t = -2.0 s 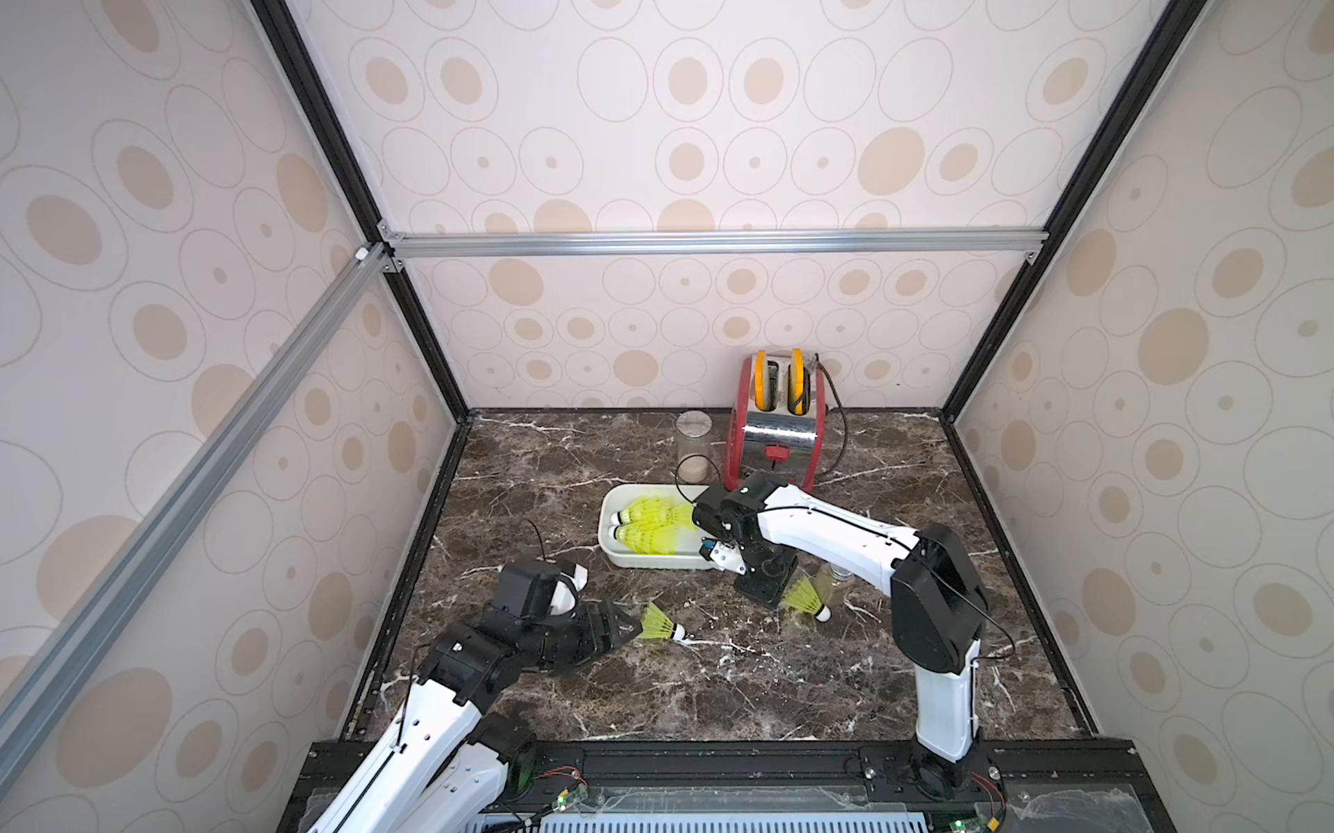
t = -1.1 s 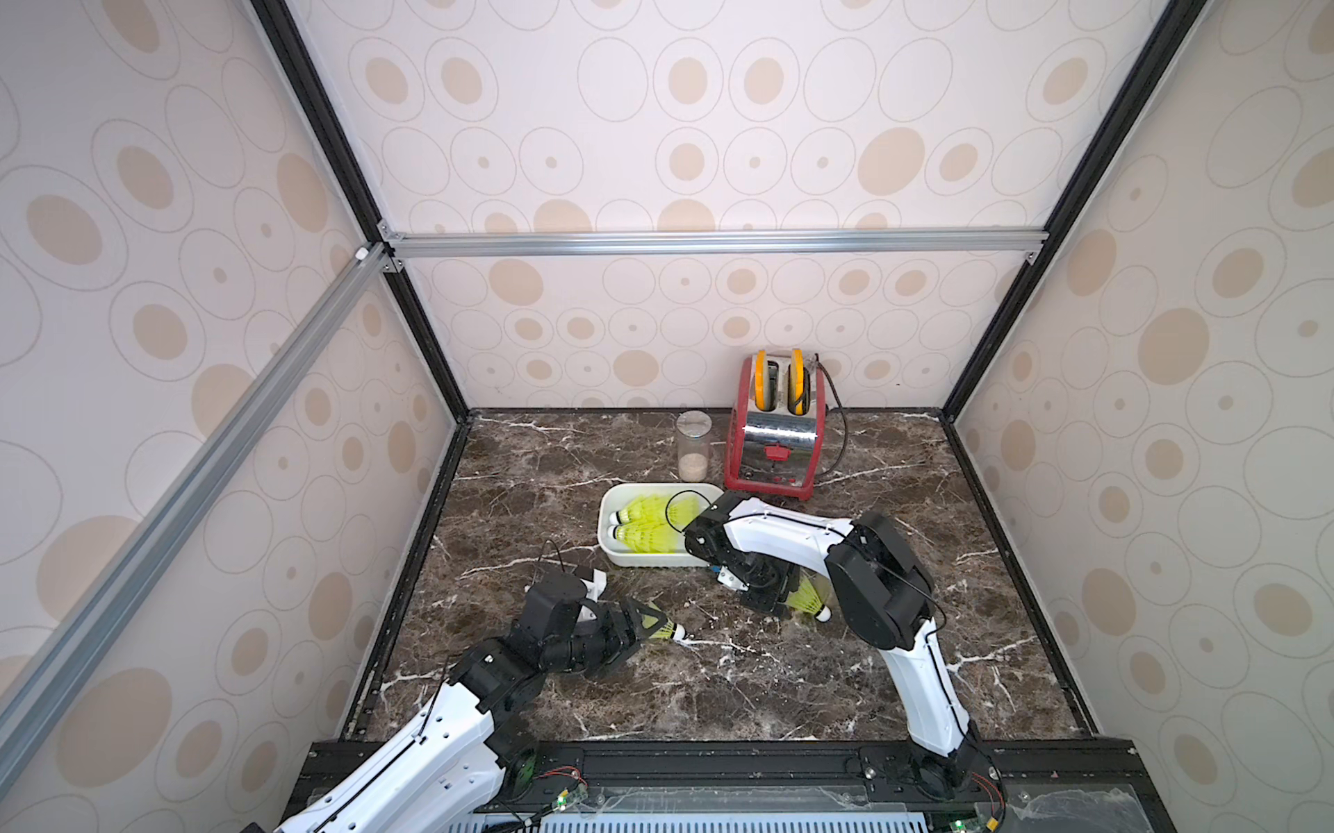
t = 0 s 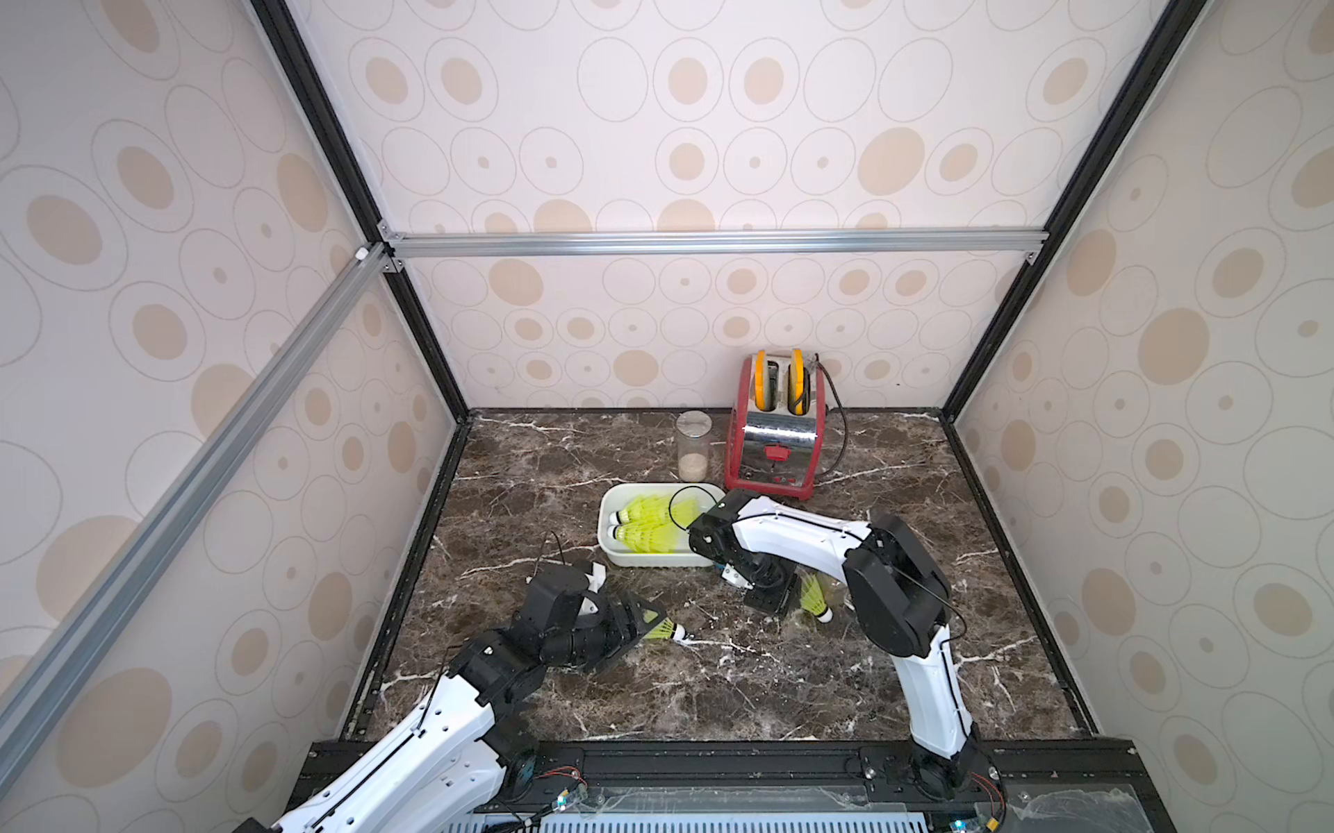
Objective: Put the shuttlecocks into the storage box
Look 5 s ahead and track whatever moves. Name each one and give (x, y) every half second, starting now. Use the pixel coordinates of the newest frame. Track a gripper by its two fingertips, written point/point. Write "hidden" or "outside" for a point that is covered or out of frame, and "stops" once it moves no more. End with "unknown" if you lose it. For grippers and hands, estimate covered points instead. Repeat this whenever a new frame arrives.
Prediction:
yellow shuttlecock: (813, 598) (780, 562) (713, 537) (692, 525) (690, 527) (692, 532) (686, 534) (680, 536) stops
robot's left gripper: (638, 638)/(665, 614) (623, 599)/(657, 581) (598, 586)/(639, 574) stops
robot's right gripper: (798, 604)/(799, 603) (764, 558)/(765, 557) (707, 525)/(708, 525) (688, 514)/(689, 514) (686, 517)/(687, 517) (690, 519)/(691, 519) (680, 524)/(681, 524) (669, 519)/(669, 519) (668, 523)/(668, 524) (662, 519)/(670, 529) (667, 526)/(677, 536)

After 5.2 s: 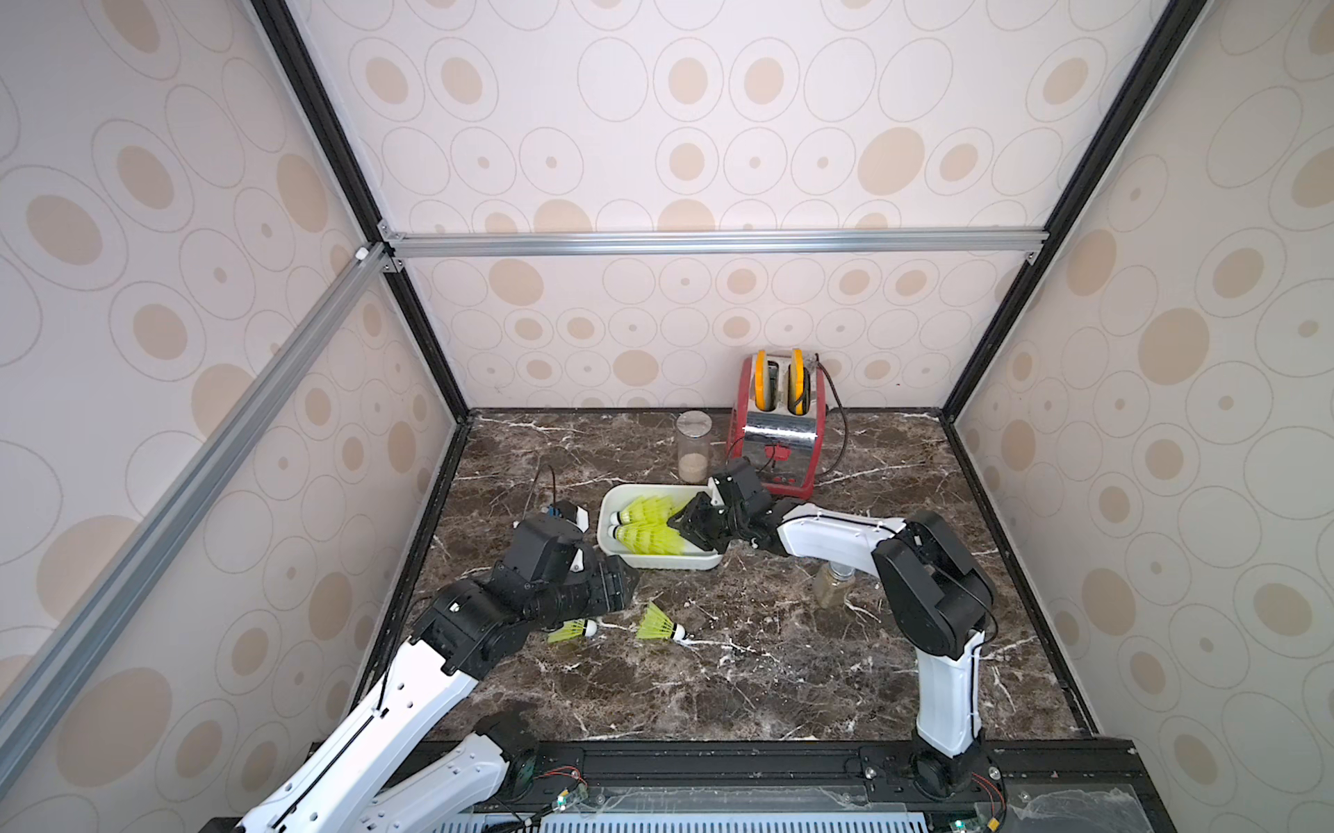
yellow shuttlecock: (659, 625) (659, 625) (659, 625) (659, 625) (659, 625) (664, 625) (685, 622) (702, 616) stops
robot's left gripper: (594, 585)/(636, 576) (595, 583)/(637, 574) (586, 587)/(629, 578) (538, 624)/(583, 614) (500, 685)/(543, 670) (492, 692)/(537, 676) (500, 681)/(545, 665) (523, 668)/(566, 653) (566, 667)/(606, 656) (580, 671)/(619, 660) (588, 676)/(625, 665)
robot's right gripper: (669, 522)/(679, 532) (673, 522)/(684, 531) (667, 505)/(680, 509) (652, 600)/(659, 585) (630, 635)/(634, 611) (637, 645)/(640, 619) (673, 627)/(679, 603) (713, 612)/(722, 594) (706, 593)/(721, 575) (696, 600)/(707, 583) (699, 610)/(708, 596)

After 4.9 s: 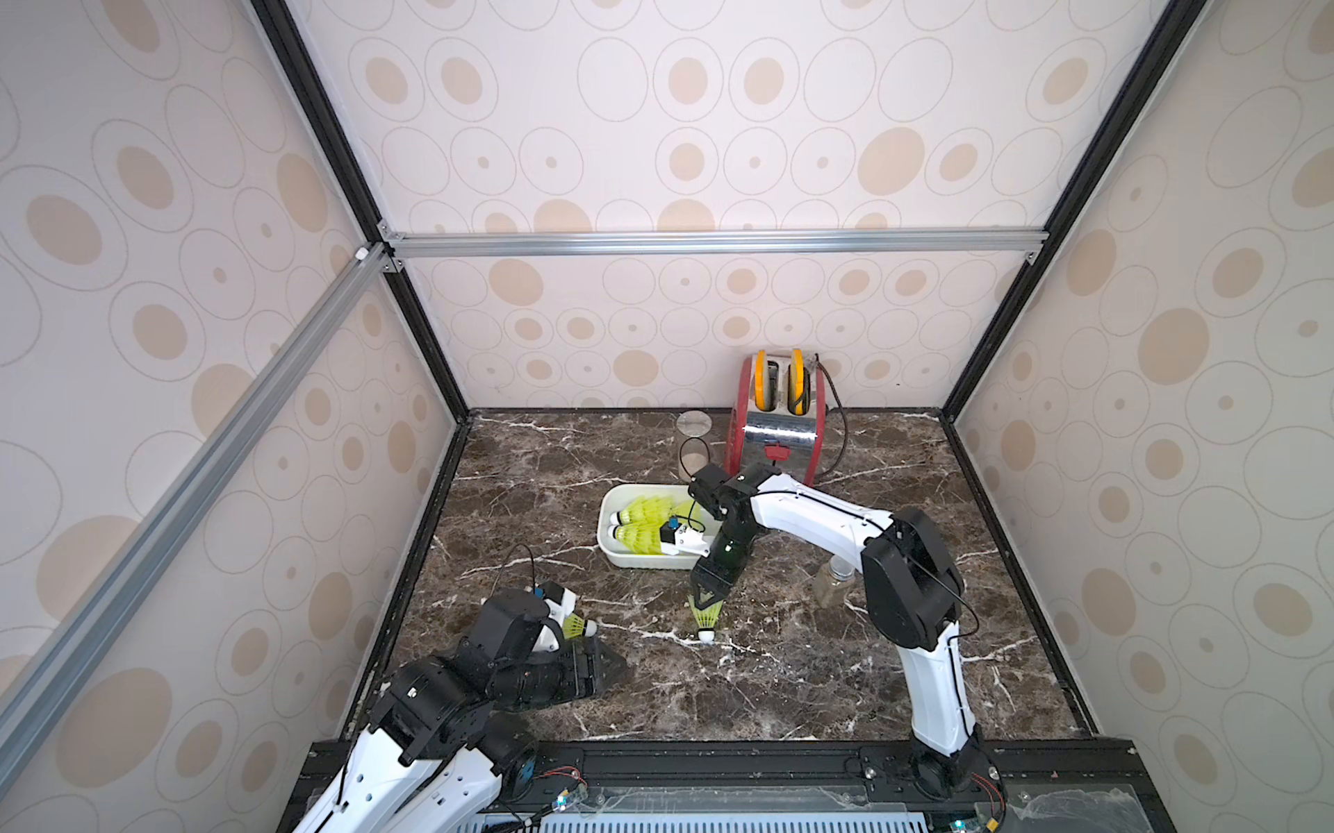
yellow shuttlecock: (707, 614) (713, 619) (720, 607) (734, 546) (726, 520) (716, 503) (705, 502) (699, 512) (692, 513) (684, 511) (680, 510)
robot's left gripper: (588, 676)/(625, 666) (589, 676)/(626, 665) (598, 656)/(636, 645) (612, 621)/(649, 609) (617, 587)/(656, 575) (621, 570)/(660, 558) stops
robot's right gripper: (698, 608)/(709, 593) (703, 610)/(707, 606) (713, 601)/(713, 600) (727, 537)/(728, 537) (726, 499)/(727, 498) (713, 497)/(714, 497) (696, 498)/(697, 498) (693, 510)/(694, 511) (689, 504)/(690, 504) stops

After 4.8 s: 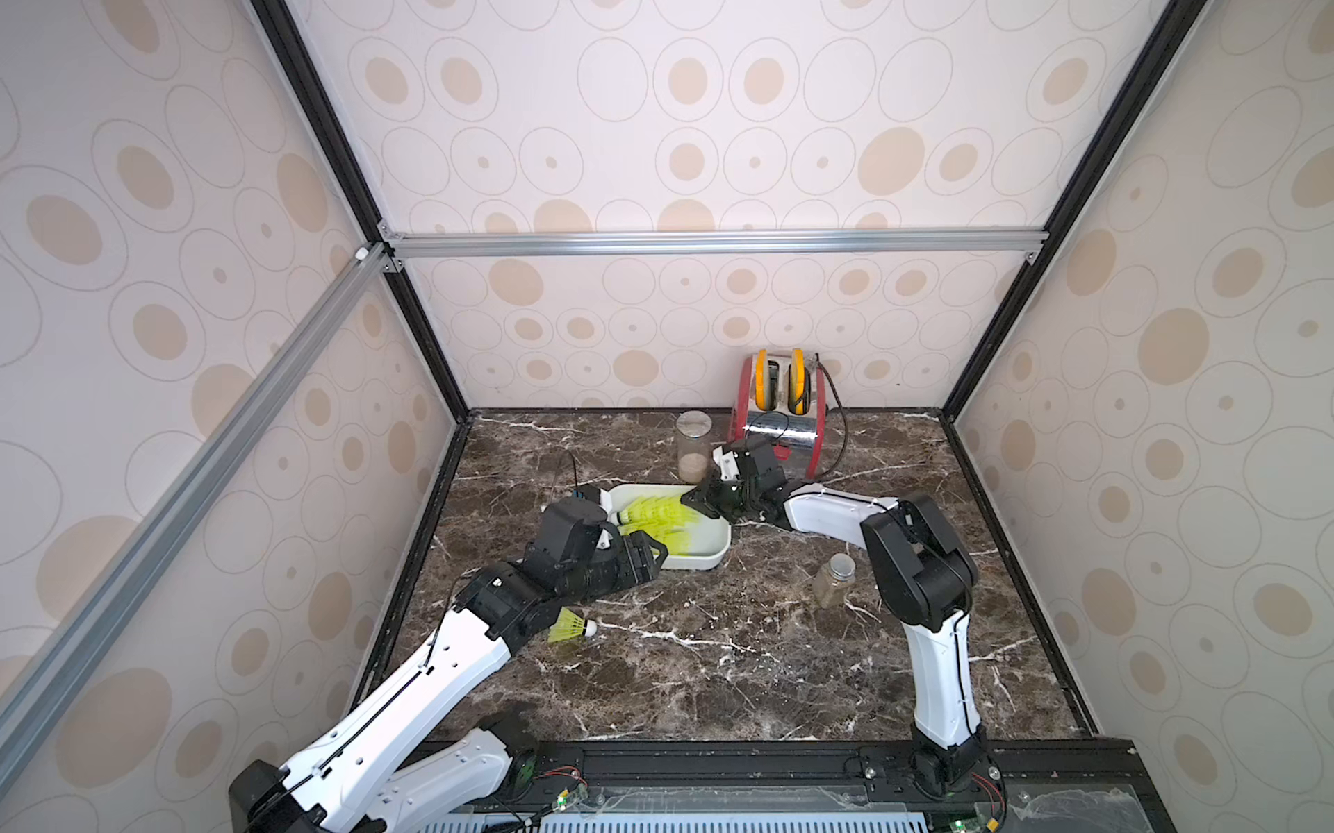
yellow shuttlecock: (569, 625) (569, 625) (569, 625) (569, 625) (569, 625) (570, 624) (579, 614) (611, 599) (628, 602) (620, 601) (613, 600)
robot's left gripper: (628, 564)/(666, 551) (627, 568)/(664, 555) (622, 573)/(660, 560) (619, 576)/(658, 563) (545, 610)/(589, 584) (536, 655)/(567, 606) (552, 635)/(573, 587) (588, 578)/(621, 546) (580, 589)/(615, 563) (555, 676)/(594, 651) (546, 690)/(586, 664)
robot's right gripper: (683, 499)/(683, 499) (678, 499)/(687, 506) (681, 499)/(696, 509) (688, 493)/(705, 502) (692, 493)/(712, 495) (675, 550)/(694, 543) (676, 560)/(694, 551) (677, 557)/(694, 548) (665, 590)/(681, 578) (640, 588)/(656, 576) (603, 584)/(619, 569)

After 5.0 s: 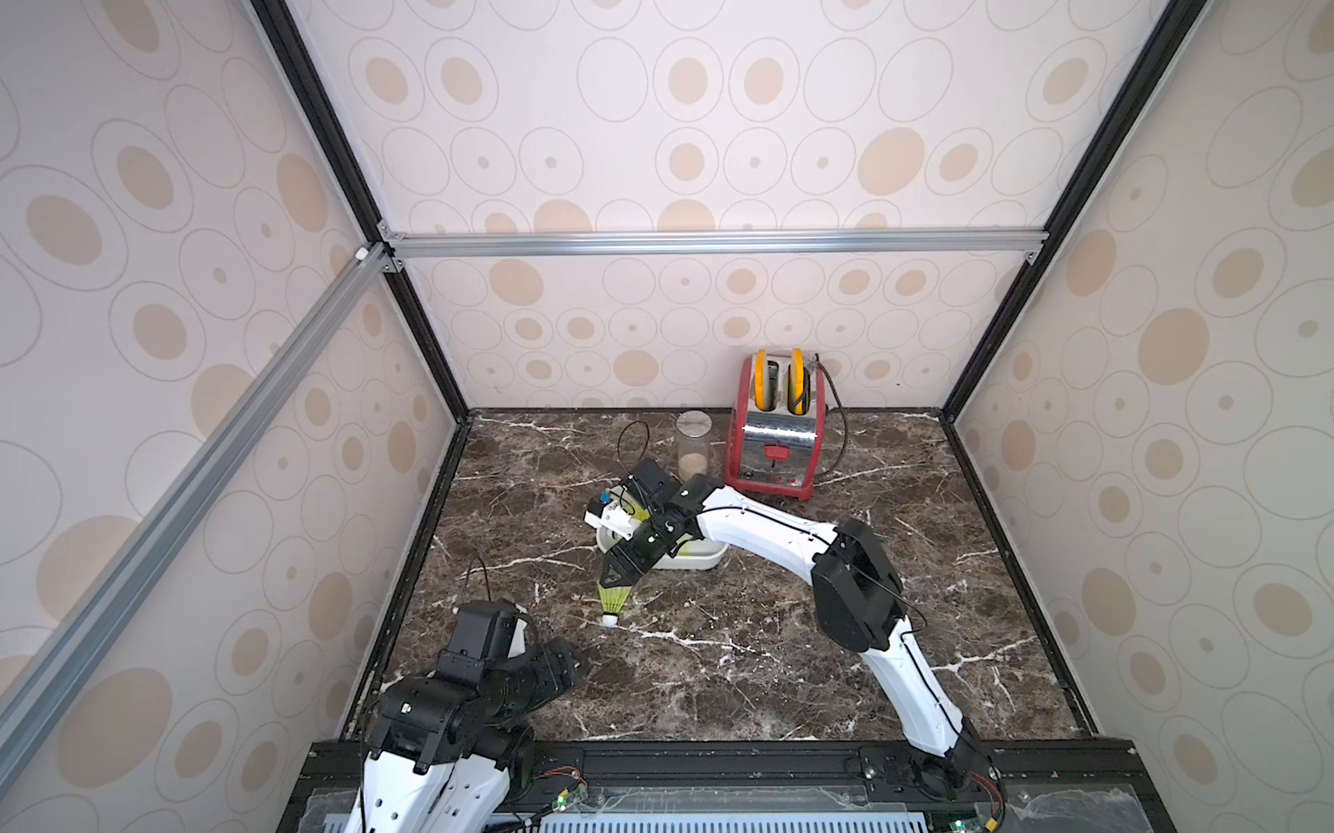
yellow shuttlecock: (613, 600) (617, 602) (622, 607) (656, 577) (696, 539) (707, 533) (702, 540) (699, 538) (687, 531) stops
robot's left gripper: (546, 690)/(586, 664) (543, 694)/(584, 667) (549, 693)/(588, 669) (554, 680)/(592, 657) (577, 617)/(612, 595) (592, 586)/(625, 566) (599, 573)/(631, 553) stops
robot's right gripper: (603, 584)/(620, 569) (604, 599)/(617, 584) (616, 605)/(619, 601) (628, 589)/(629, 588) (681, 530)/(682, 530) (705, 527)/(706, 526) (691, 537)/(692, 537) (691, 533)/(691, 533) (680, 519)/(680, 519) stops

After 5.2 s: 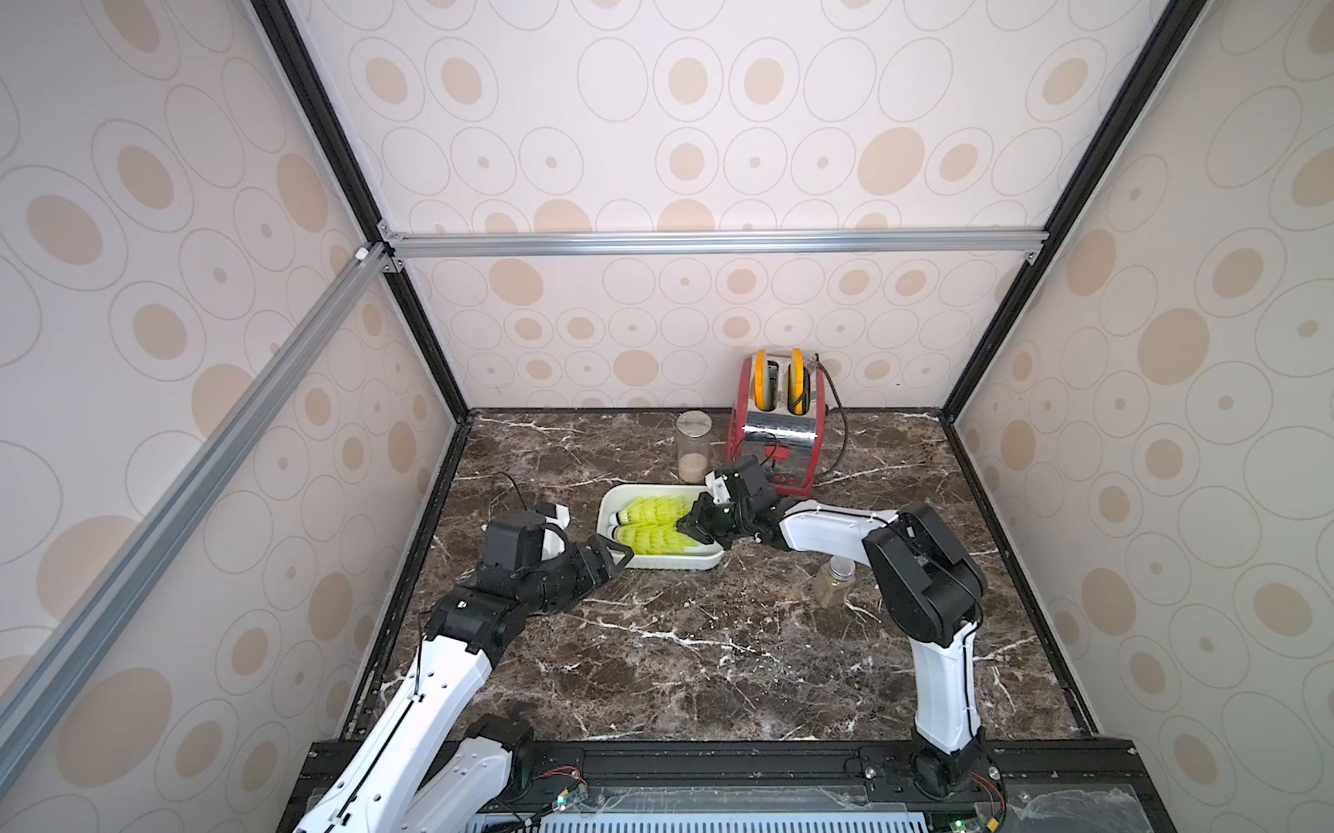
robot's right gripper: (675, 527)/(675, 528) (673, 529)/(676, 531) (673, 529)/(679, 533) (681, 530)/(688, 535) (686, 532)/(687, 532) (682, 527)/(683, 528) (683, 529)/(696, 538) (686, 525)/(701, 534) (703, 506)/(718, 511) (726, 511)/(750, 508) (745, 544)/(789, 527)

